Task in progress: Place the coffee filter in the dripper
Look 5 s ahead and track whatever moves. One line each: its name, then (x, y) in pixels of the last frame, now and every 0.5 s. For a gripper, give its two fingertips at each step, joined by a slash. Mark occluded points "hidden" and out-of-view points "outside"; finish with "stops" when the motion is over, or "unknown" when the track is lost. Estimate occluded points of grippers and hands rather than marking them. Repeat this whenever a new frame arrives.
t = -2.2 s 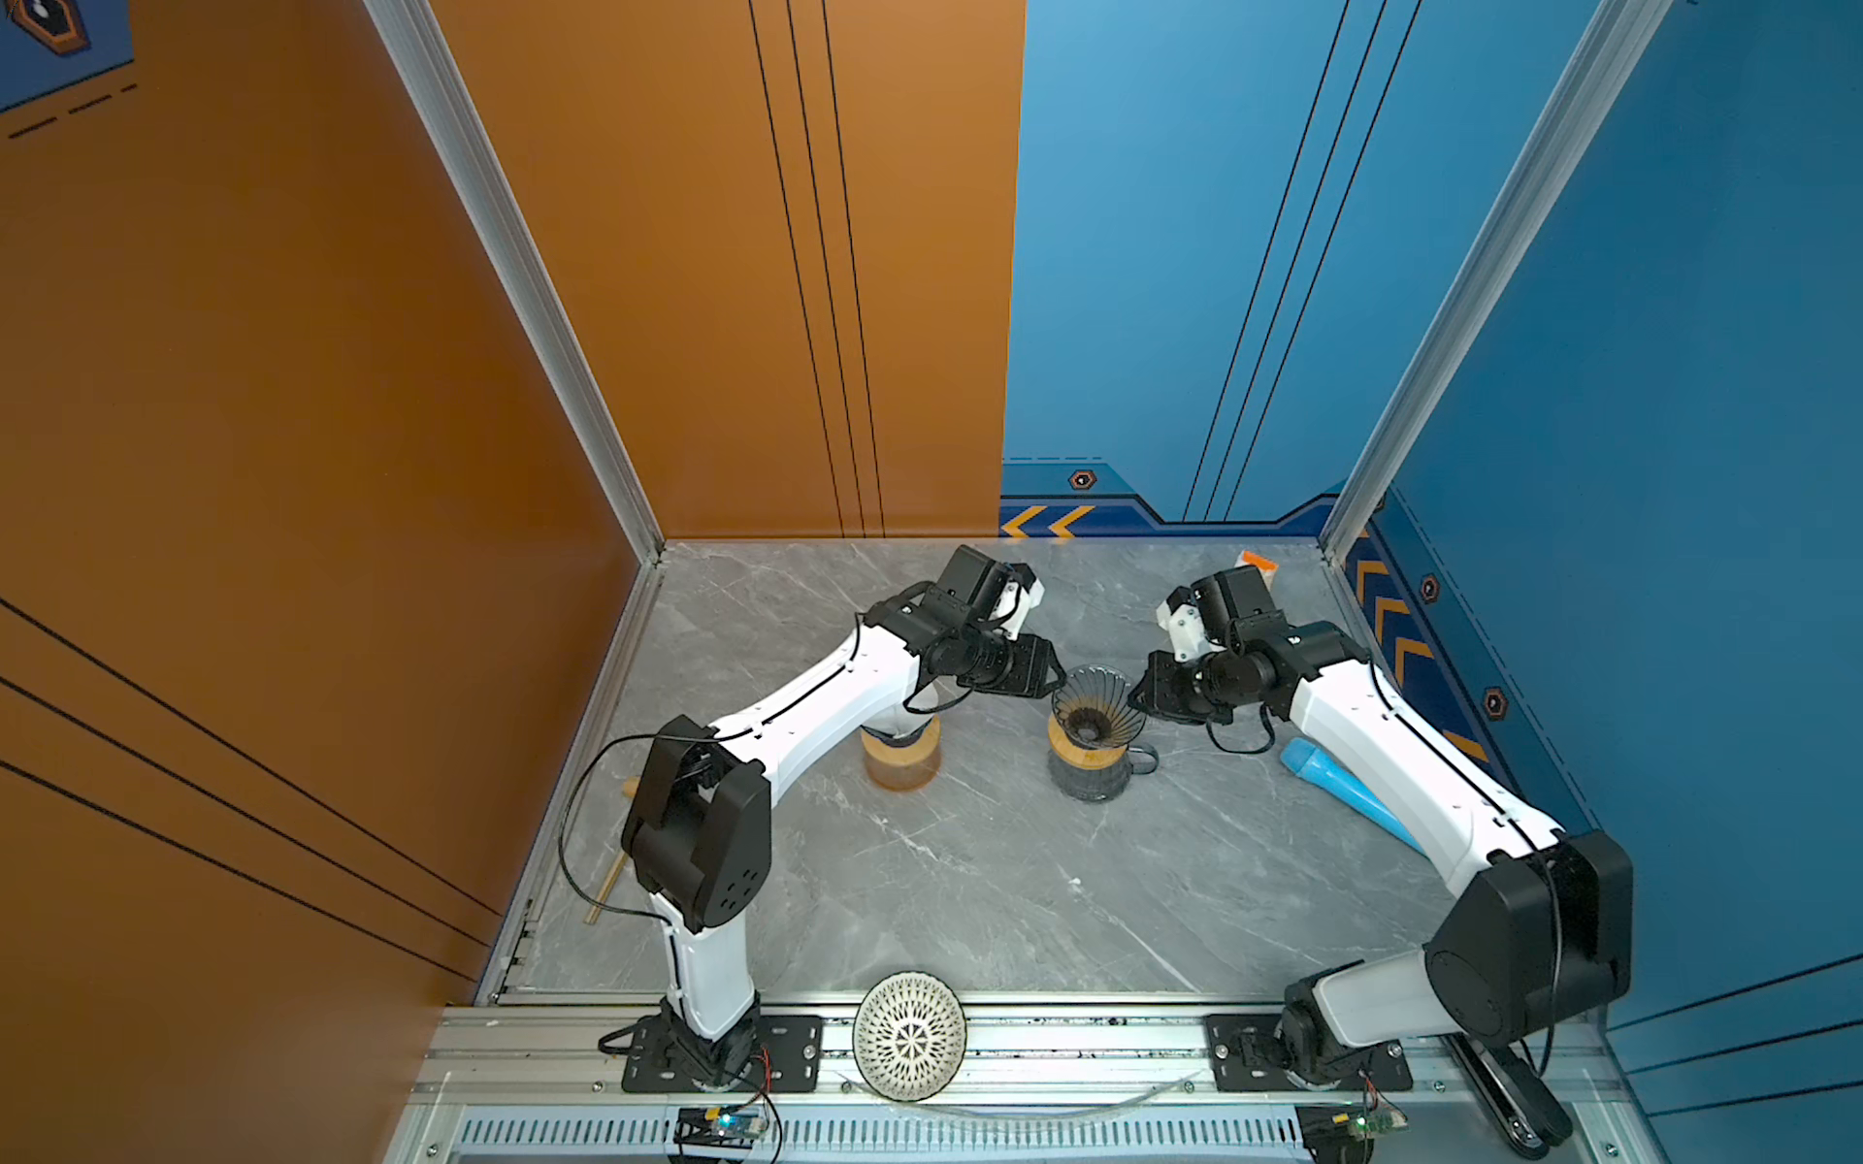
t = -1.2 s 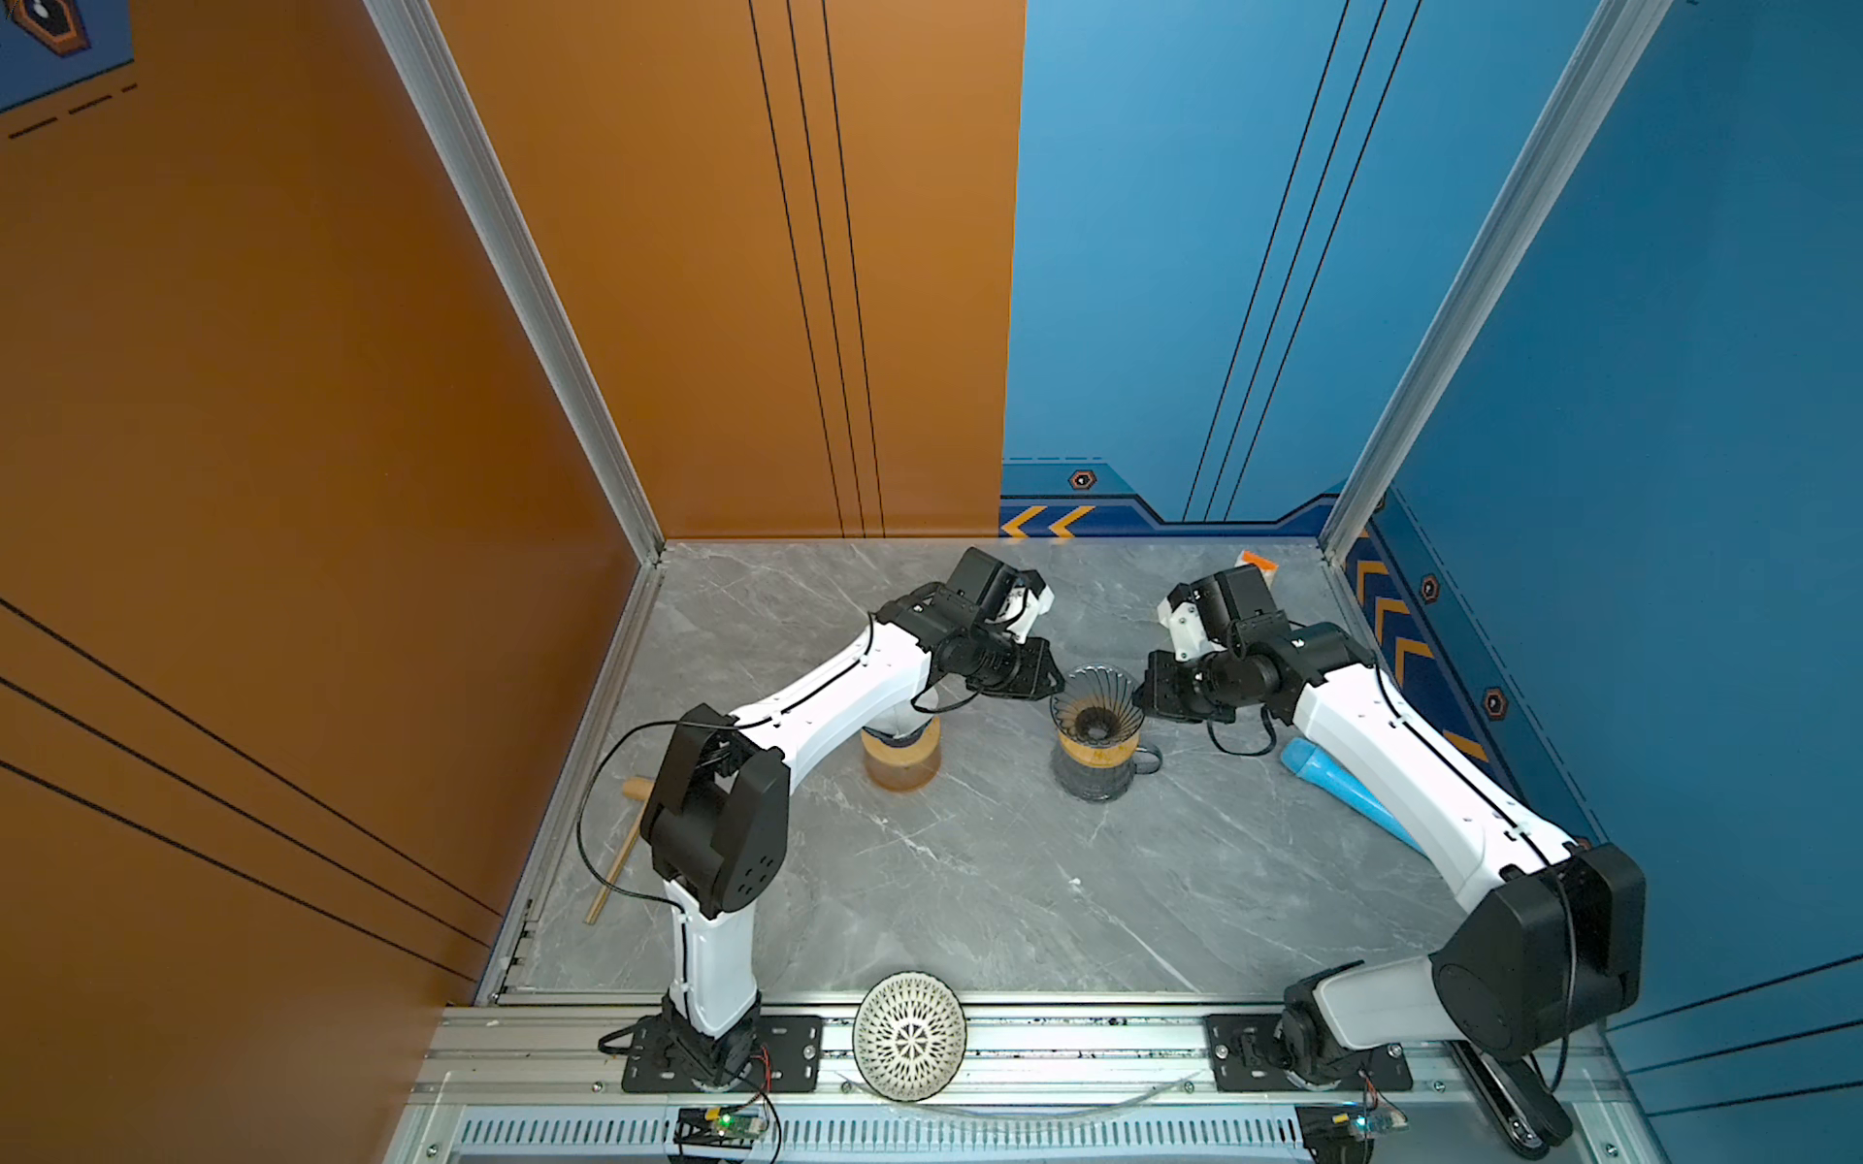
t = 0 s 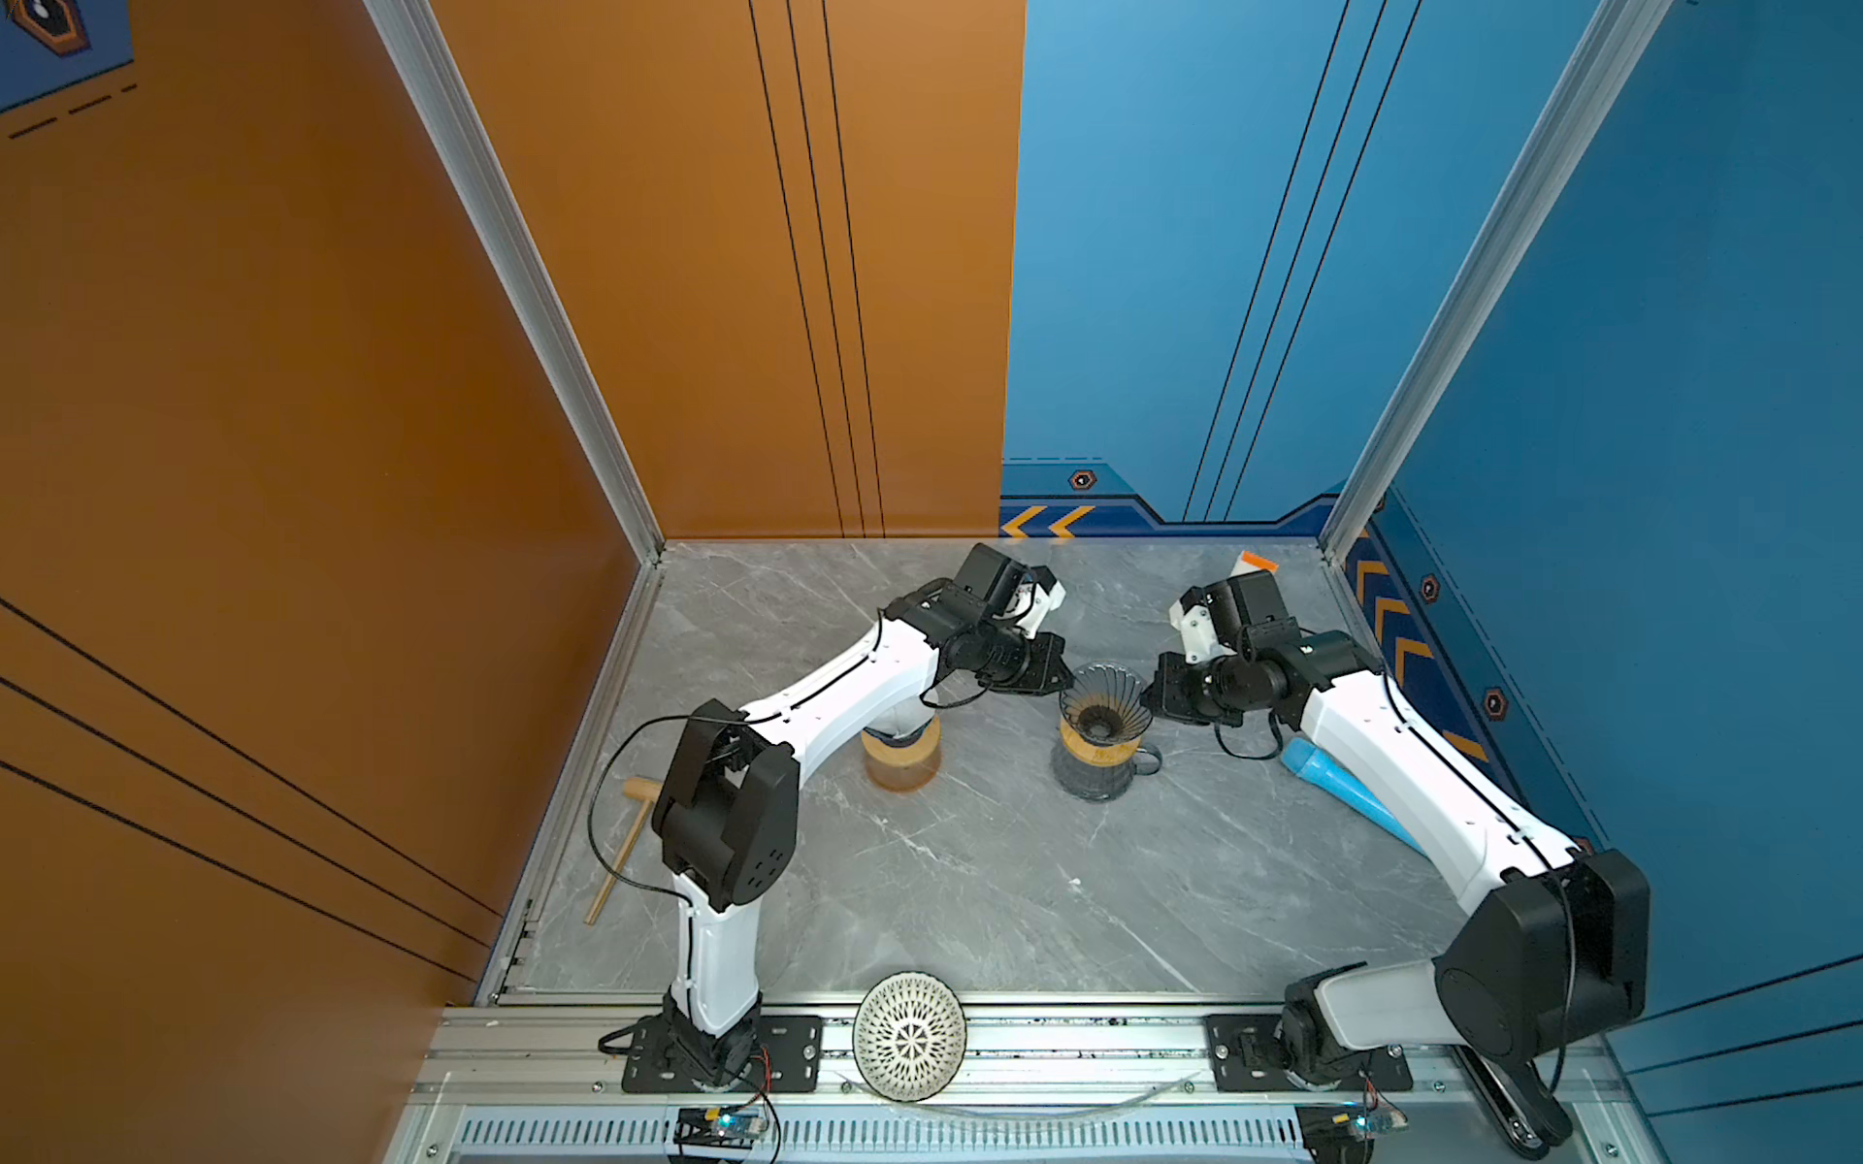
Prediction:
robot's left gripper: (1069, 684)/(1072, 684) (1069, 683)/(1071, 684) (1068, 685)/(1070, 685) (1064, 686)/(1072, 686) (1056, 684)/(1077, 685) (1029, 634)/(1079, 641) (986, 660)/(1050, 671) (980, 665)/(1044, 674) stops
robot's right gripper: (1149, 702)/(1150, 702) (1147, 701)/(1149, 702) (1146, 702)/(1147, 703) (1142, 705)/(1152, 707) (1150, 700)/(1172, 704) (1212, 665)/(1237, 670) (1241, 652)/(1264, 659) (1237, 637)/(1253, 641) (1233, 630)/(1248, 634) stops

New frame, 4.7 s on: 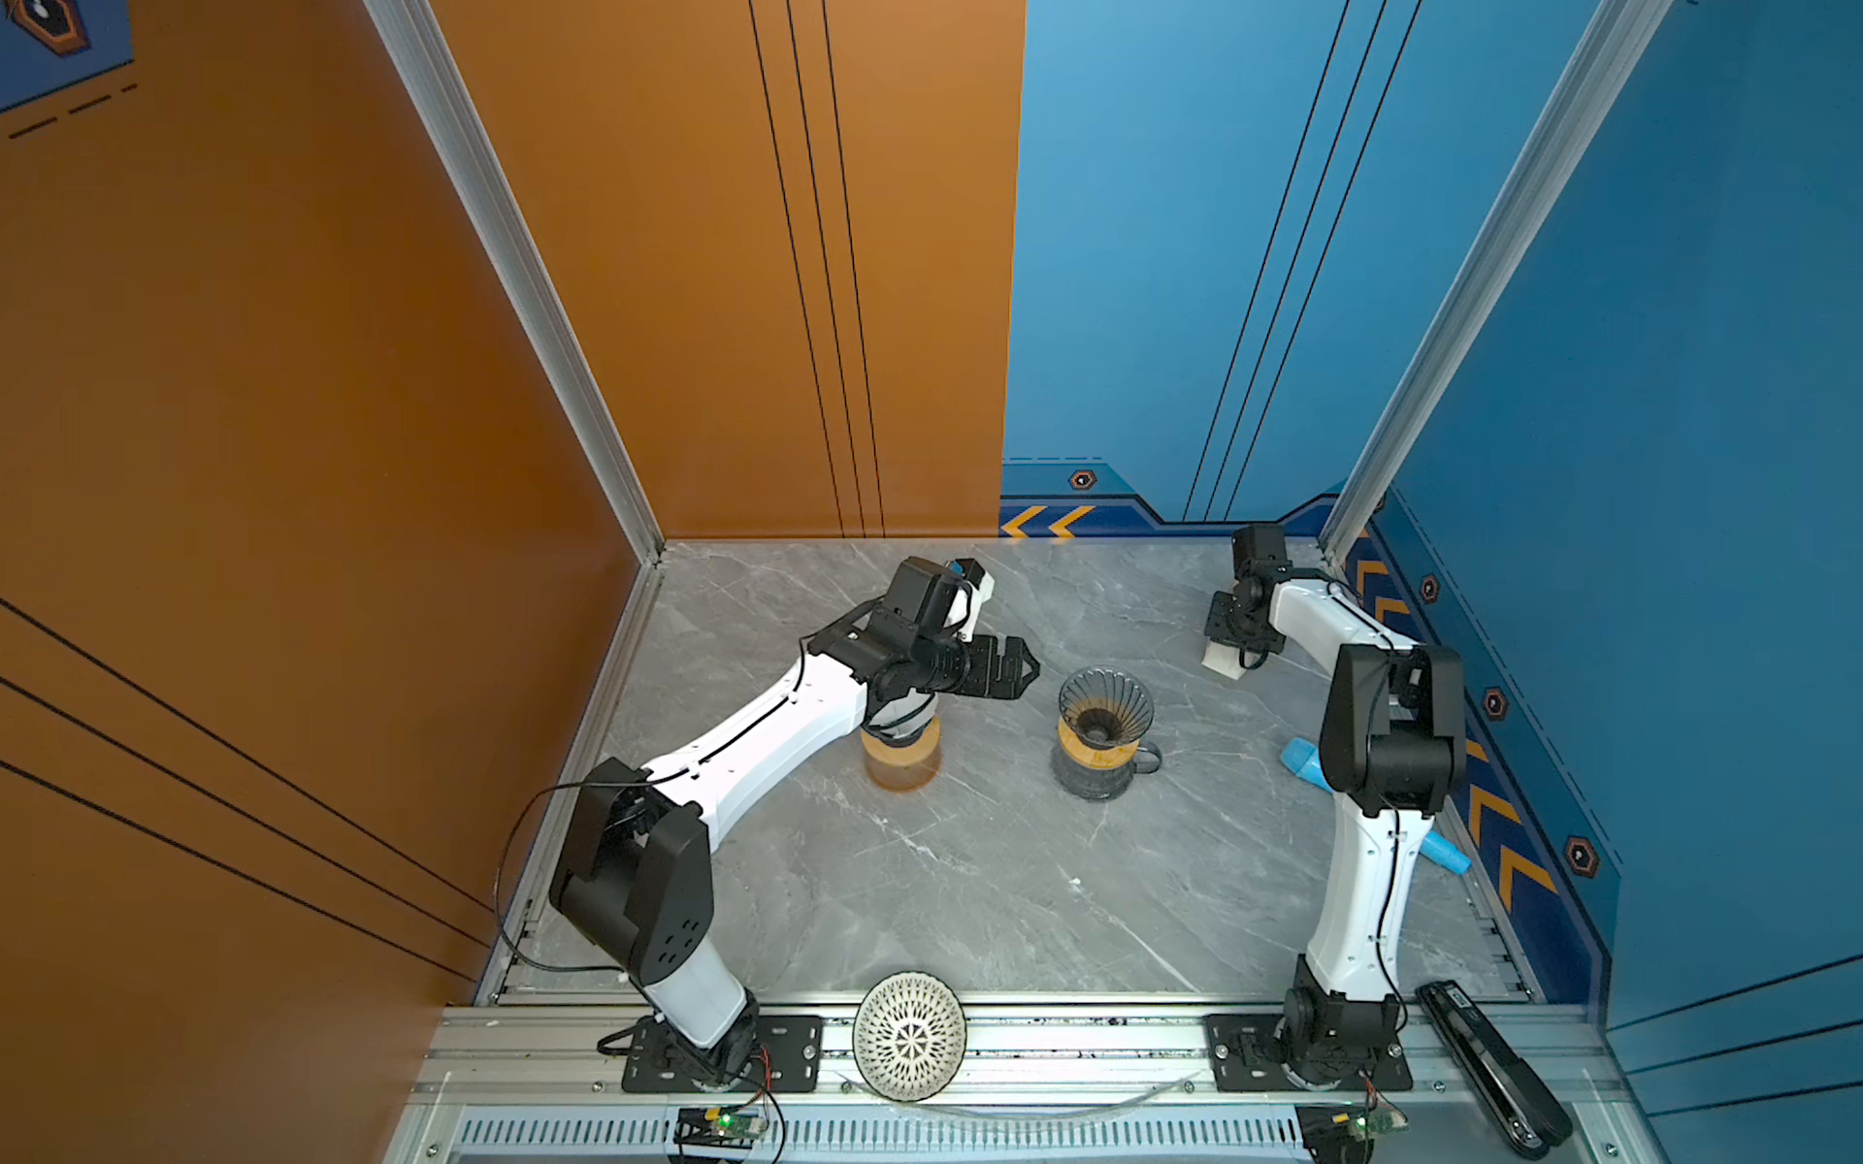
white paper coffee filter: hidden hidden hidden (1231, 631) (1221, 639) (1206, 648) (1162, 678) (1130, 700) stops
robot's right gripper: (1229, 633)/(1243, 636) (1232, 629)/(1240, 631) (1239, 633)/(1241, 634) (1247, 611)/(1249, 611) (1236, 611)/(1239, 611) (1192, 649)/(1194, 648) (1146, 694)/(1149, 693) (1113, 693)/(1115, 693) (1103, 713)/(1105, 712) (1076, 715)/(1095, 710) (1081, 689)/(1106, 684)

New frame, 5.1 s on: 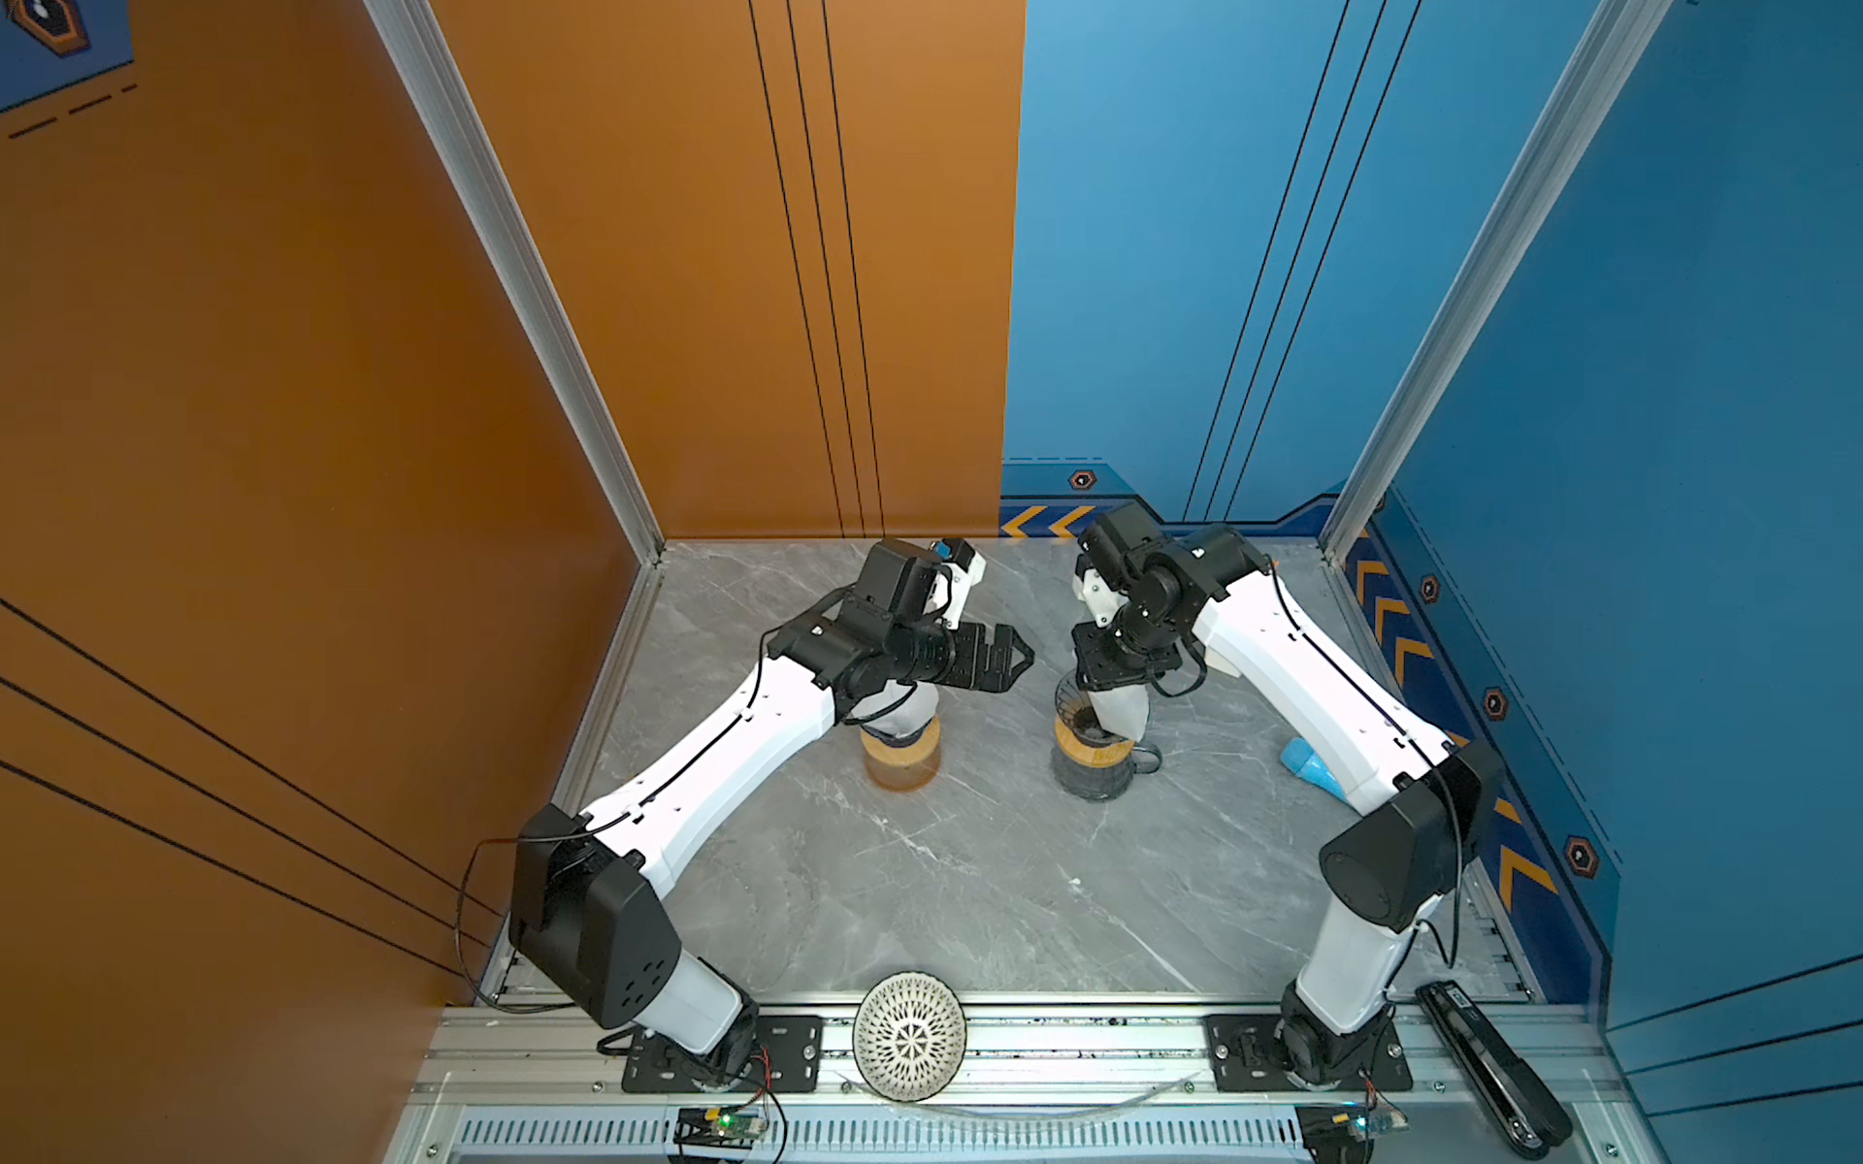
robot's left gripper: (968, 650)/(1033, 659) (1017, 644)/(1082, 657) (1040, 674)/(1099, 685) (1045, 679)/(1100, 687) (1041, 687)/(1087, 694) stops
robot's right gripper: (1082, 683)/(1109, 679) (1122, 664)/(1154, 661) (1128, 692)/(1159, 689) (1127, 700)/(1160, 697) (1135, 704)/(1168, 701) (1139, 707)/(1172, 703) (1131, 716)/(1164, 711) (1121, 712)/(1153, 708) (1122, 718)/(1154, 713) (1121, 720)/(1153, 715) (1119, 704)/(1156, 701)

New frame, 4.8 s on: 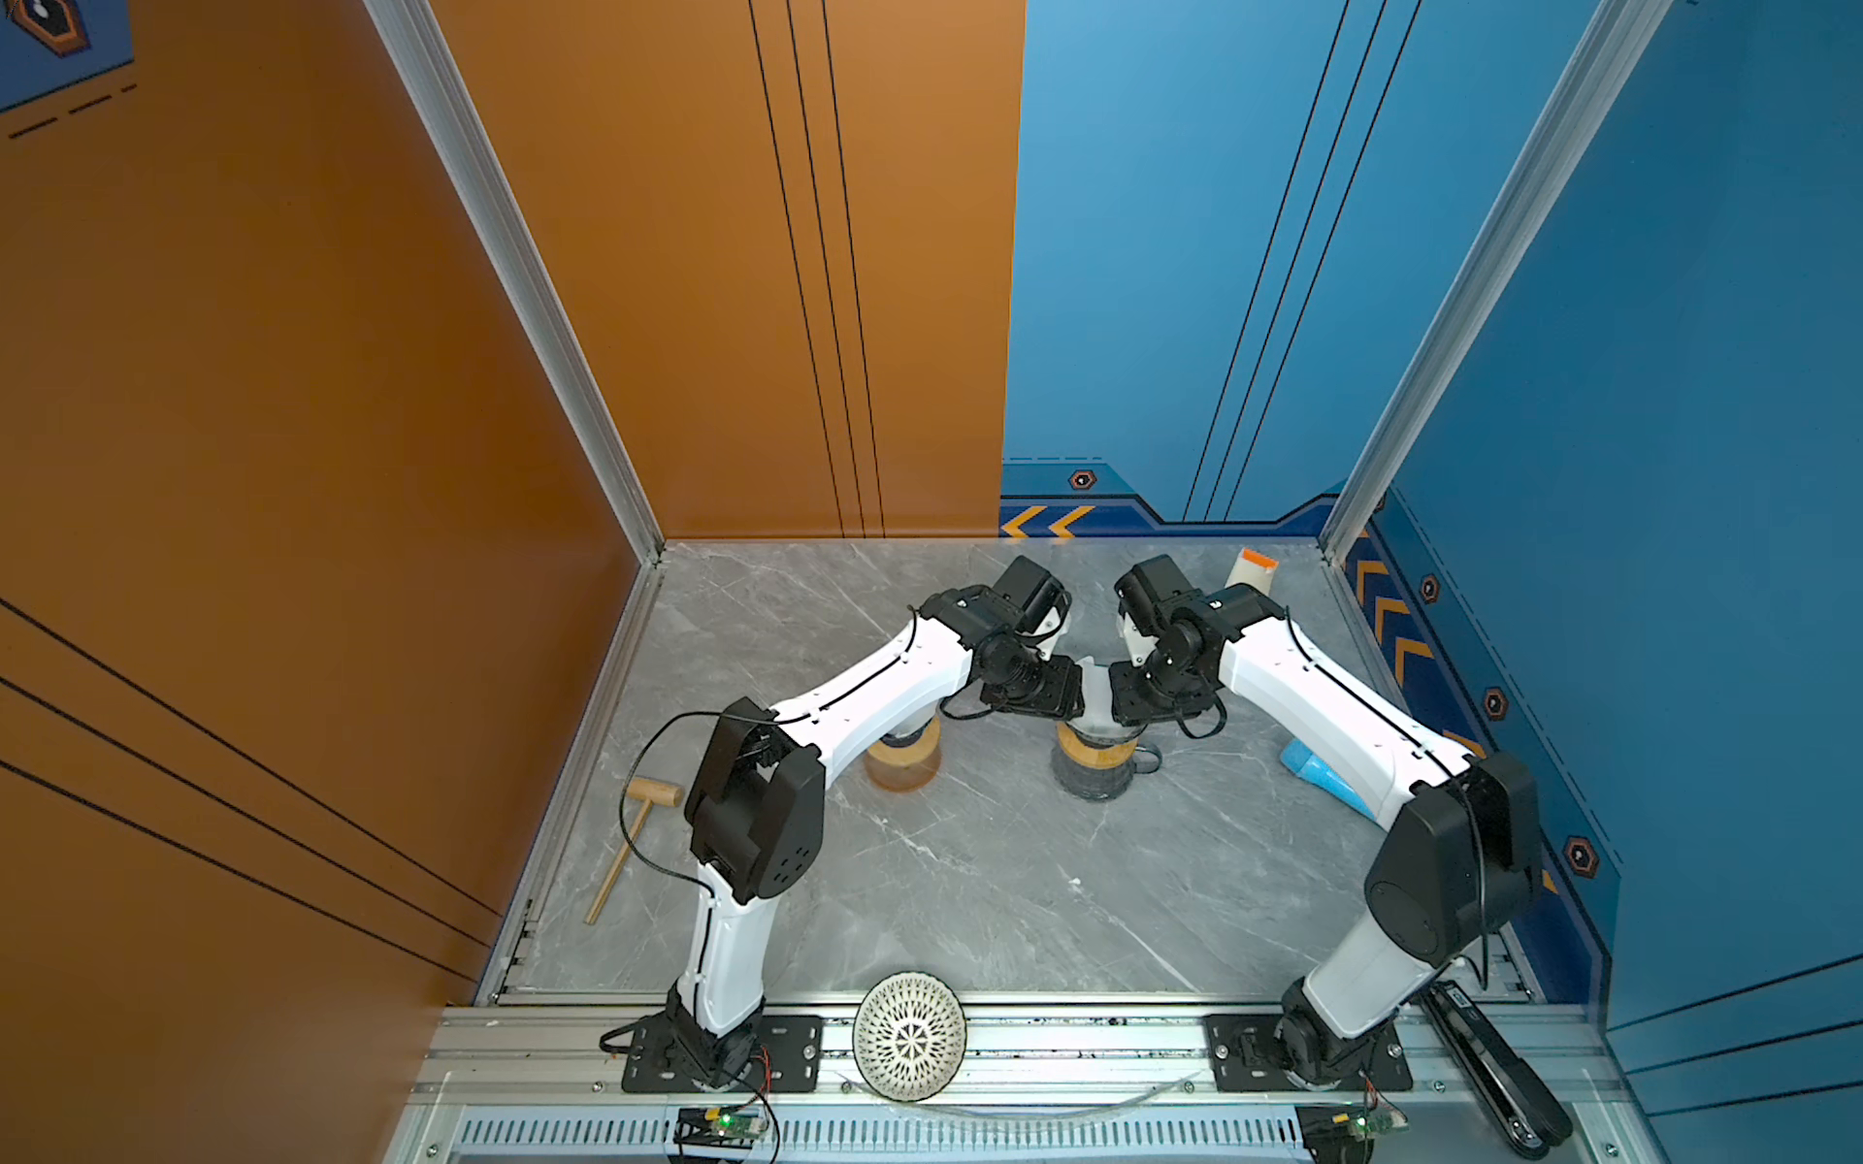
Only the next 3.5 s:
robot's left gripper: (1042, 706)/(1083, 712) (1039, 678)/(1092, 687) (991, 617)/(1064, 637) (826, 594)/(905, 600) (707, 680)/(787, 667) (715, 714)/(791, 705) (726, 714)/(799, 707) (734, 704)/(806, 704)
robot's right gripper: (1118, 715)/(1152, 711) (1119, 687)/(1160, 684) (1157, 652)/(1232, 652) (1249, 644)/(1336, 664) (1298, 695)/(1378, 733) (1272, 710)/(1347, 743) (1230, 703)/(1304, 720) (1222, 686)/(1295, 700)

